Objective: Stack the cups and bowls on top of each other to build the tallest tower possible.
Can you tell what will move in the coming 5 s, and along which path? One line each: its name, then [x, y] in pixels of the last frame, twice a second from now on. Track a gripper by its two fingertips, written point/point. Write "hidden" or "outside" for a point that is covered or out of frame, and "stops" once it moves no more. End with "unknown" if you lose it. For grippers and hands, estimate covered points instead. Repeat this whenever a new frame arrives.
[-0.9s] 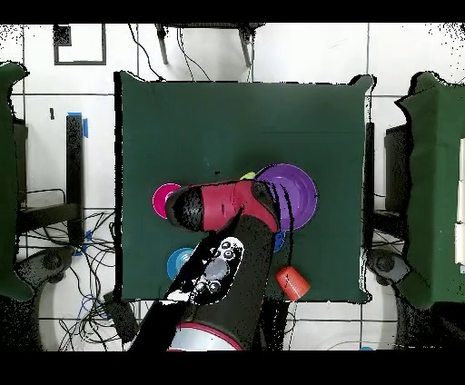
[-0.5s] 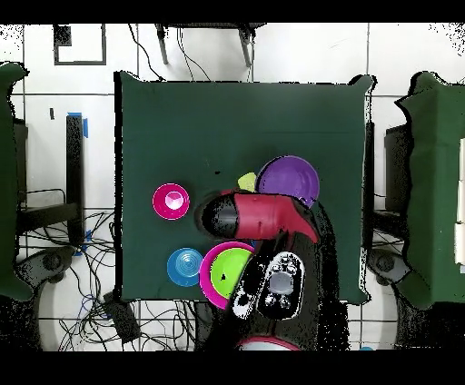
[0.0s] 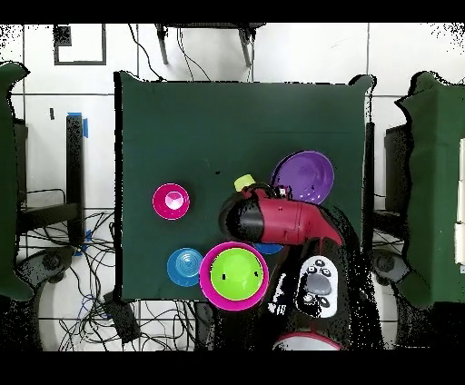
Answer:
purple bowl: [303, 179] [288, 180] [273, 166] [263, 153] [262, 147] stops
gripper: [272, 189]/[272, 189] [258, 192]/[259, 192] [244, 184]/[245, 184] [238, 168]/[238, 168] [233, 158]/[246, 156] [233, 155]/[247, 153] [233, 200]/[248, 199] [227, 244]/[241, 243] [223, 264]/[237, 263] [226, 271]/[240, 270] [225, 279]/[238, 278]

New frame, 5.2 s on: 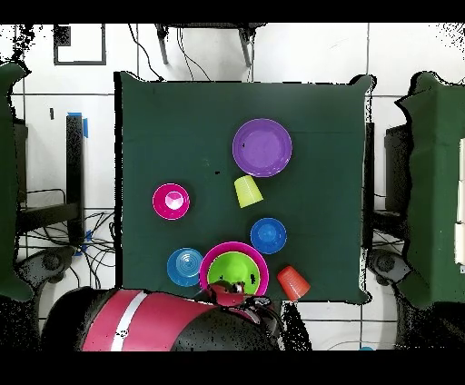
gripper: [225, 285]/[238, 284] [226, 287]/[238, 287] [226, 287]/[239, 286] [226, 280]/[238, 280] [228, 267]/[241, 269] [223, 259]/[236, 262] [220, 258]/[233, 262] [216, 258]/[229, 262] [215, 258]/[228, 263] [216, 250]/[229, 255] [215, 241]/[228, 245]

